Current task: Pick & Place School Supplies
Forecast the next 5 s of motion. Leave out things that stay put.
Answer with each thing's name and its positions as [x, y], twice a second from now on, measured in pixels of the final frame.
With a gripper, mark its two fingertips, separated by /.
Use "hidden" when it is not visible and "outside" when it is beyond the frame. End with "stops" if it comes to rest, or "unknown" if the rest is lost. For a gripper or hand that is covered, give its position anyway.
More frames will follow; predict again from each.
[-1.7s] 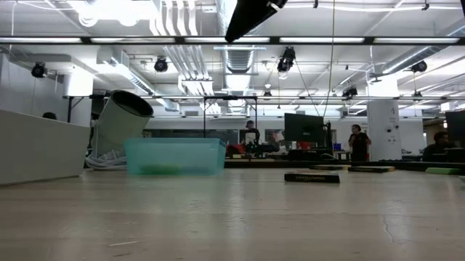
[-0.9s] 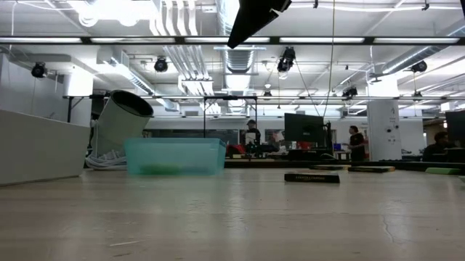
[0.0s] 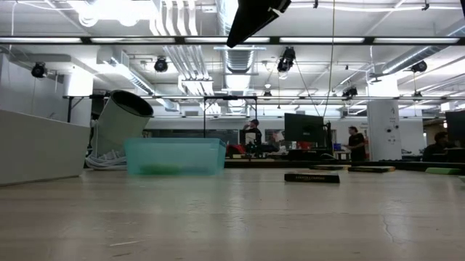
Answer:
robot's left gripper: outside outside outside outside outside outside outside outside outside outside [27, 41]/[13, 14]

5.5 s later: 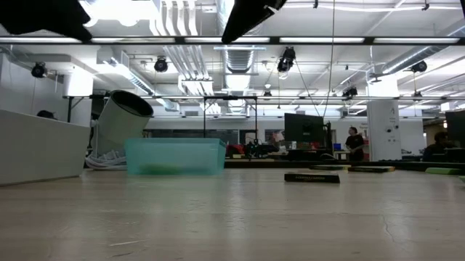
robot's left gripper: [91, 35]/[89, 17] outside outside outside outside [135, 28]/[125, 12] [134, 33]/[125, 17] stops
robot's right gripper: [227, 43]/[232, 39] [227, 46]/[216, 32] [213, 29]/[227, 45] [270, 28]/[284, 59] outside outside outside outside outside outside outside

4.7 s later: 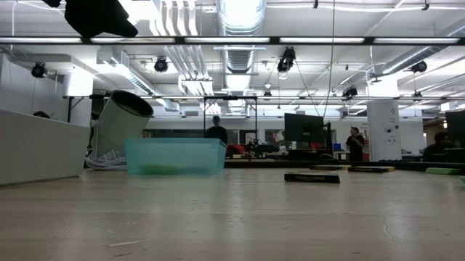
green sticky note pad: hidden hidden hidden hidden [392, 7] hidden [252, 2] [230, 4] [198, 9] [189, 3] [189, 5]
robot's left gripper: [136, 33]/[127, 18] [136, 33]/[127, 18] [136, 33]/[127, 18] [136, 33]/[128, 18] outside [161, 5]/outside [165, 9]/outside [172, 11]/outside [175, 12]/outside [180, 22]/outside [180, 24]/outside
robot's right gripper: outside outside outside outside [380, 6]/[385, 16] outside outside outside/[229, 4] [198, 12]/[204, 19] outside/[186, 1] [186, 1]/[191, 8]

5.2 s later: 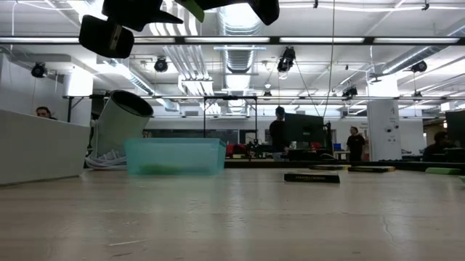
green sticky note pad: [189, 5] [189, 9] [187, 8] [179, 15] [141, 14] hidden hidden hidden hidden hidden hidden
robot's left gripper: [181, 22]/outside [185, 12]/outside [185, 11]/[189, 1] [186, 10]/[189, 0] [150, 47]/[154, 39] outside outside outside outside outside outside
robot's right gripper: [185, 0]/[190, 7] [185, 8]/[190, 14] [184, 6]/[190, 14] outside/[193, 16] outside/[214, 4] outside/[232, 24] stops

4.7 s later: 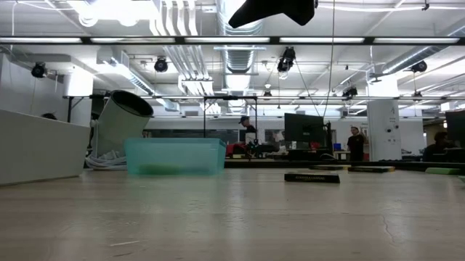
robot's left gripper: outside outside outside [77, 36]/outside [153, 1]/outside outside outside outside stops
robot's right gripper: outside/[231, 24] outside/[231, 24] outside/[232, 26] [266, 30]/[279, 45] outside outside/[445, 2] outside outside outside outside outside

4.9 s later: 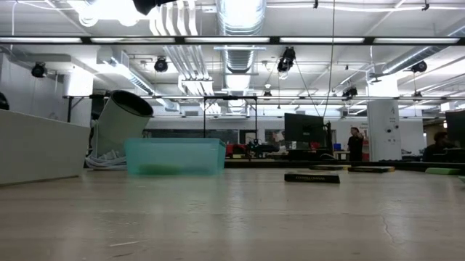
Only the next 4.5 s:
green sticky note pad: [464, 178] [464, 178] [464, 178] [463, 173] [458, 145] [387, 28] [335, 10] [288, 15] [260, 30] [242, 48]
robot's left gripper: outside outside outside outside [207, 5]/outside [201, 49]/[214, 24] [201, 49]/[215, 23] [205, 40]/[218, 12] [220, 30]/[230, 1] [230, 48]/[242, 18]
robot's right gripper: outside outside outside outside outside [395, 22]/[393, 29] [328, 2]/[328, 8] [277, 8]/[278, 14] [267, 34]/[268, 39] [243, 54]/[245, 58]

